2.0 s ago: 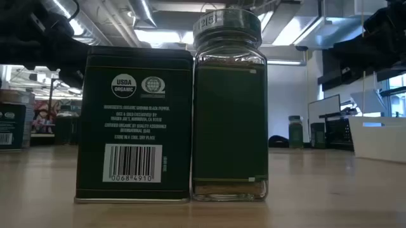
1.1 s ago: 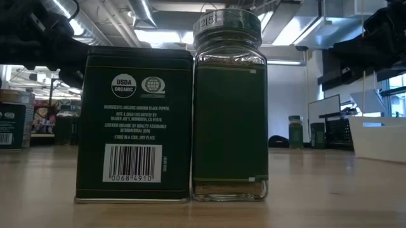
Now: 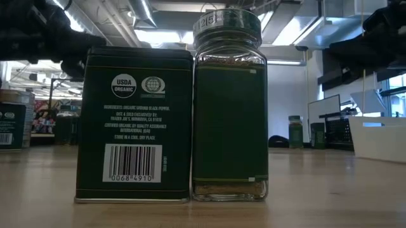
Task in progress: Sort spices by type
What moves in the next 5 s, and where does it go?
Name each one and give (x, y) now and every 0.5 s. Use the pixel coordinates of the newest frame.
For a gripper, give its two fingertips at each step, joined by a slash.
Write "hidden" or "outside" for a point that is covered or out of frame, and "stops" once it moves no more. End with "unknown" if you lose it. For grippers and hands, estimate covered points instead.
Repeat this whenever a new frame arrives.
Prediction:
spice jar with tan lid and white label: (15, 119) (15, 119) (30, 120) (33, 120) stops
robot's left gripper: (107, 41)/(106, 40) (110, 31)/(109, 30) (133, 18)/(132, 17) outside (128, 36)/(127, 35) (96, 61)/(96, 60) (92, 66)/(91, 61) (86, 62)/(89, 56) (78, 66)/(81, 62) (72, 65)/(79, 64) (56, 75)/(60, 76)
robot's right gripper: (326, 52)/(323, 55) (319, 51)/(317, 54) (317, 54)/(315, 57) (307, 42)/(305, 45) (279, 27)/(279, 29) (252, 25)/(254, 25) (250, 27)/(251, 27) (250, 32)/(252, 32) stops

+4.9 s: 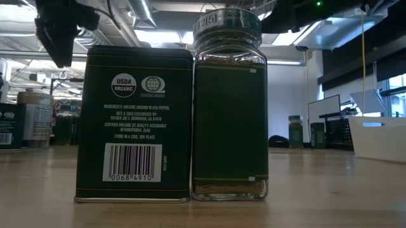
spice jar with tan lid and white label: (34, 120) (34, 120) (34, 120) (38, 119) (52, 111) (96, 78) hidden hidden hidden hidden hidden
robot's left gripper: (62, 69)/(68, 69) (44, 86)/(44, 93) (31, 104)/(28, 114) (36, 109)/(31, 114) (53, 101)/(50, 104) (85, 85)/(84, 85) (130, 73)/(128, 72) (169, 77)/(167, 77) (174, 105)/(171, 108) (178, 113)/(175, 117) (174, 99)/(169, 103)

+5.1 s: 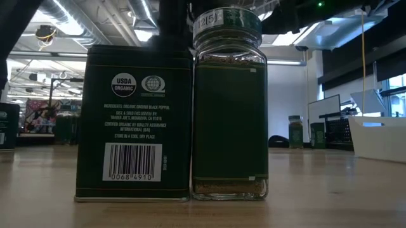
robot's left gripper: (173, 91)/(169, 93) (160, 38)/(161, 31) (142, 30)/(145, 28) (124, 59)/(126, 65) (97, 89)/(101, 99) (99, 101)/(105, 113) (95, 109)/(101, 121) (96, 109)/(104, 121) (89, 115)/(96, 128) (83, 128)/(90, 137) (92, 132)/(96, 135)

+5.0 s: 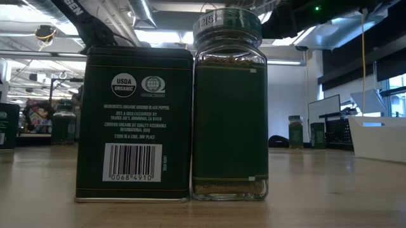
robot's left gripper: (92, 132)/(95, 135) (95, 132)/(95, 135) (100, 135)/(96, 137) (122, 123)/(118, 120) (166, 137)/(162, 136) (174, 141)/(170, 142) (164, 77)/(152, 70) (119, 54)/(104, 40) (98, 82)/(80, 69) stops
robot's right gripper: (247, 37)/(248, 36) (246, 34)/(247, 33) (245, 31)/(246, 31) (243, 28)/(243, 28) (243, 29)/(243, 30) (242, 28)/(243, 29) (249, 3)/(243, 15) (196, 16)/(193, 33) (168, 101)/(171, 103) (169, 122)/(172, 122) (214, 58)/(213, 63)

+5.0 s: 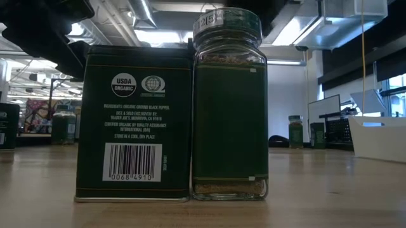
green pepper tin: (207, 60) (296, 54) (346, 81) (368, 98) (371, 107) (374, 117) (364, 122) (359, 128) (358, 132) stops
white plastic bin: (384, 139) (384, 139) (390, 139) (391, 139) (387, 140) (384, 140) (378, 140) stops
robot's right gripper: (207, 63)/(206, 68) (292, 49)/(294, 51) (346, 84)/(351, 84) (362, 82)/(367, 82) (387, 96)/(394, 96) (368, 116)/(376, 115) (352, 117)/(360, 116) (345, 117)/(360, 115) (340, 86)/(355, 84) (326, 88)/(340, 82) (311, 98)/(324, 94)

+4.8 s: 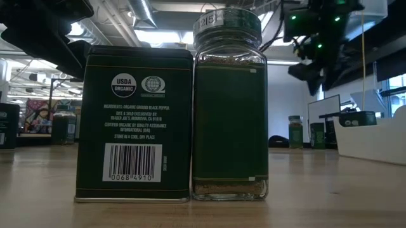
green pepper tin: (318, 136) (318, 136) (318, 136) (318, 136) (318, 136) (315, 136) (317, 114) (337, 104) (360, 99) (377, 96) (373, 106)
robot's right gripper: (312, 95)/(325, 90) (306, 102)/(321, 99) (306, 116)/(320, 115) (307, 118)/(321, 116) (309, 128)/(324, 125) (308, 129)/(317, 127) (312, 109)/(320, 107) (327, 86)/(336, 86) (353, 83)/(362, 83) (369, 83)/(380, 83) (361, 100)/(371, 99)

